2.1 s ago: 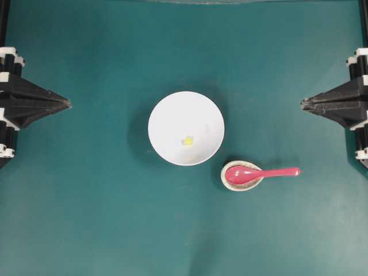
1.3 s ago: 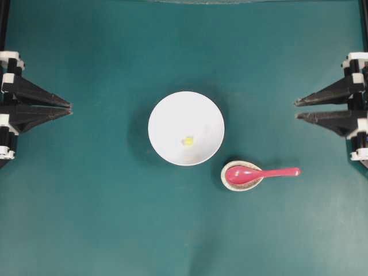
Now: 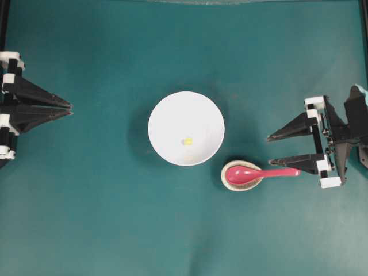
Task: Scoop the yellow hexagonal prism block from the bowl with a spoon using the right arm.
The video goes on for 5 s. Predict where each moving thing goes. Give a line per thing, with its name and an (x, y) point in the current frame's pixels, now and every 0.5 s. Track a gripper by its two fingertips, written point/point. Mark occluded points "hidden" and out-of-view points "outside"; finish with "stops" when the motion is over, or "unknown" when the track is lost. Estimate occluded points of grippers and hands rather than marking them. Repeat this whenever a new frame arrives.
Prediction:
robot's right gripper: (277, 169)/(271, 133) (281, 182)/(275, 148) (275, 187)/(271, 154) (276, 190)/(271, 157) (276, 190)/(271, 159) (274, 184)/(271, 162) (272, 182)/(270, 164) (275, 189)/(272, 162) (276, 188)/(272, 160) stops

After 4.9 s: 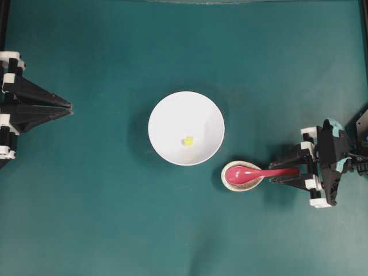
red soup spoon: (259, 174) (258, 175) (256, 172) (254, 165) (239, 139) (229, 128) (220, 127) (217, 126) (216, 124) (214, 122) (213, 128)
robot's right gripper: (276, 187)/(273, 161) (275, 183)/(274, 164) (276, 181)/(273, 161) (275, 173)/(273, 152) (261, 147)/(261, 126) (254, 136)/(255, 116) (240, 132)/(243, 113) (233, 132)/(237, 114) (230, 127)/(235, 108) (230, 126)/(235, 108) (226, 132)/(232, 113)

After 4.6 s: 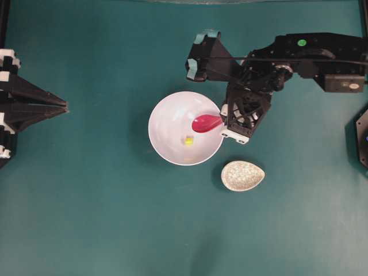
red soup spoon: (214, 122) (213, 130) (211, 136) (206, 137) (201, 136) (192, 132) (184, 130) (188, 131) (202, 132) (197, 131) (197, 131)
yellow hexagonal block: (189, 141) (189, 141) (189, 141) (186, 139) (181, 135) (172, 127) (176, 127) (189, 134) hidden (189, 124) (189, 124)
robot's right gripper: (228, 126)/(234, 108) (228, 133)/(233, 115) (226, 138)/(232, 120) (223, 139)/(229, 121) (215, 139)/(221, 121) (203, 135)/(208, 117) (195, 133)/(201, 116) (194, 134)/(198, 119) (194, 131)/(198, 116) (199, 127)/(203, 111) (200, 132)/(204, 113)

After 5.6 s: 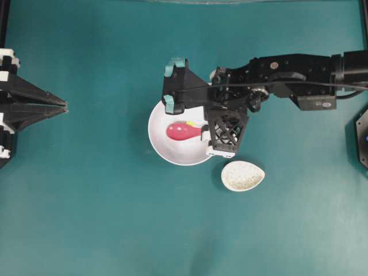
red soup spoon: (197, 131) (197, 131) (197, 131) (197, 131) (197, 131) (196, 131) (195, 128) (207, 125) (238, 146) (255, 160) (266, 169)
robot's right gripper: (203, 144)/(206, 111) (208, 145)/(210, 114) (208, 145)/(210, 114) (208, 143)/(210, 116) (209, 142)/(212, 118) (210, 139)/(212, 121) (208, 135)/(210, 115) (224, 133)/(226, 113) (260, 156)/(260, 135) (281, 176)/(280, 156) (285, 178)/(285, 158)

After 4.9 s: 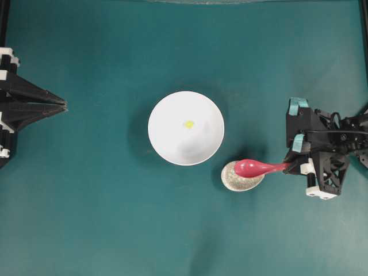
red soup spoon: (266, 168) (264, 173) (264, 173) (257, 175) stops
robot's right gripper: (285, 177)/(285, 158) (284, 182)/(283, 163) (284, 182)/(284, 163) (285, 186)/(284, 159) (277, 183)/(275, 155) (270, 176)/(268, 148) (276, 182)/(271, 153) (274, 184)/(270, 156) (275, 186)/(271, 158) stops

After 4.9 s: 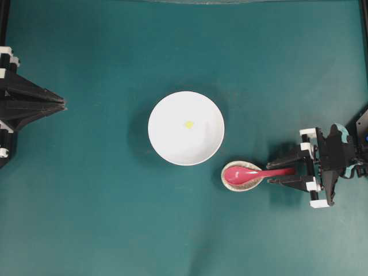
red soup spoon: (256, 175) (256, 175) (256, 175) (256, 174) (258, 172) (249, 153) (239, 134) (230, 124) (221, 123) (215, 122) (215, 125)
robot's right gripper: (274, 188)/(271, 160) (274, 187)/(271, 159) (275, 187)/(271, 159) (274, 183)/(271, 163) (278, 181)/(275, 161) (272, 161)/(271, 141) (258, 138)/(259, 118) (251, 128)/(253, 108) (235, 126)/(239, 108) (230, 126)/(234, 108) (229, 128)/(233, 111)

